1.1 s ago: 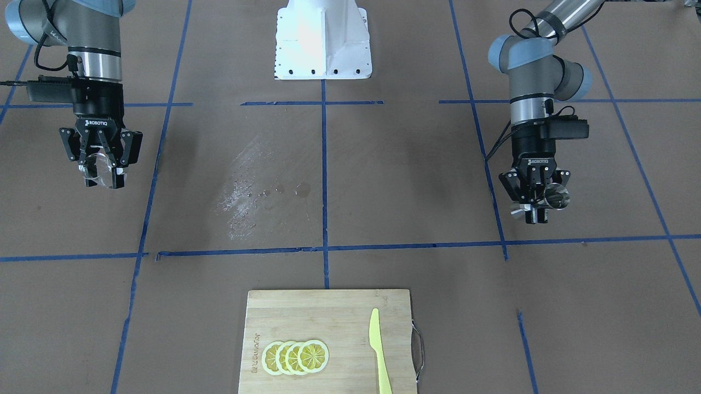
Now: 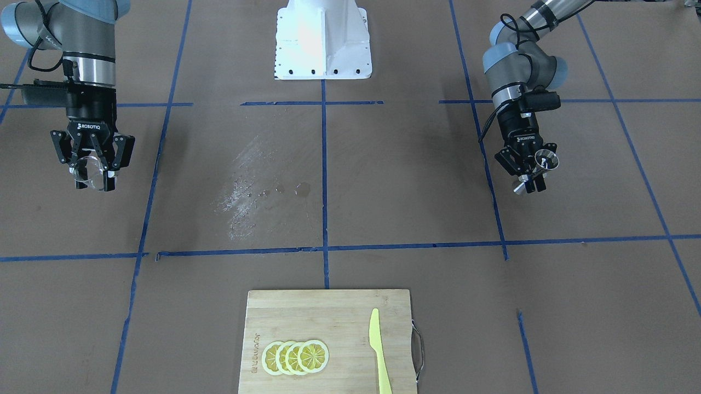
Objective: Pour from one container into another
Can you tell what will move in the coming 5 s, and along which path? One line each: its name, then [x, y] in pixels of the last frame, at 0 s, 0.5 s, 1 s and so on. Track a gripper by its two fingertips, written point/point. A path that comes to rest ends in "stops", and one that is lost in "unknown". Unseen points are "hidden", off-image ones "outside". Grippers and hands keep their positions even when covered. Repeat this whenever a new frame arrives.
clear glass cup: [94, 172] [99, 170] [105, 168] [108, 168] [108, 168] [108, 169] [111, 168] [115, 168] [117, 168] stops
steel jigger: [537, 171] [531, 169] [525, 168] [521, 168] stops
robot's left gripper: [539, 190]/[531, 191] [531, 187]/[522, 189] [527, 187]/[519, 188] [524, 187]/[516, 188] [522, 186]/[513, 187] [524, 185]/[509, 187] [524, 181]/[493, 184] [529, 173]/[492, 175] [525, 164]/[489, 164] [521, 147]/[484, 143] [513, 140]/[477, 134]
robot's right gripper: [109, 190]/[85, 188] [117, 187]/[94, 185] [121, 186]/[98, 184] [121, 186]/[98, 184] [122, 186]/[99, 184] [122, 187]/[99, 185] [126, 186]/[103, 183] [129, 184]/[107, 182] [128, 187]/[106, 184] stops

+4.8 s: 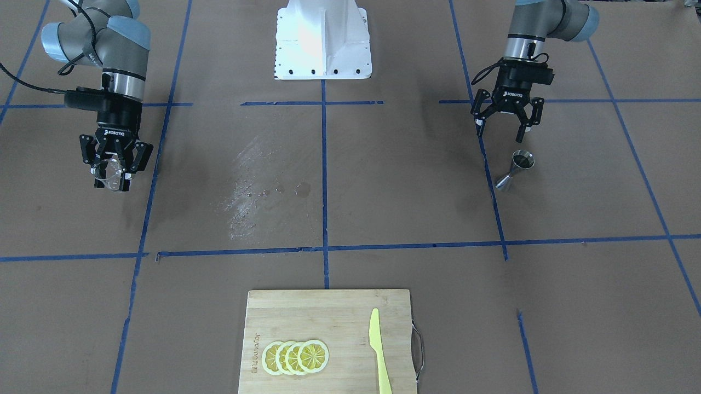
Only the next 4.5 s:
clear glass cup: [113, 173] [123, 173] [133, 173] stops
robot's left gripper: [517, 143]/[481, 138] [510, 135]/[474, 127] [519, 129]/[481, 120] [520, 129]/[483, 120] [520, 129]/[482, 119] [524, 130]/[486, 120] [528, 124]/[489, 112] [606, 107]/[559, 89] outside/[664, 103] outside/[680, 114]
robot's right gripper: [124, 191]/[102, 187] [137, 186]/[116, 183] [143, 186]/[124, 185] [146, 184]/[116, 182] stops

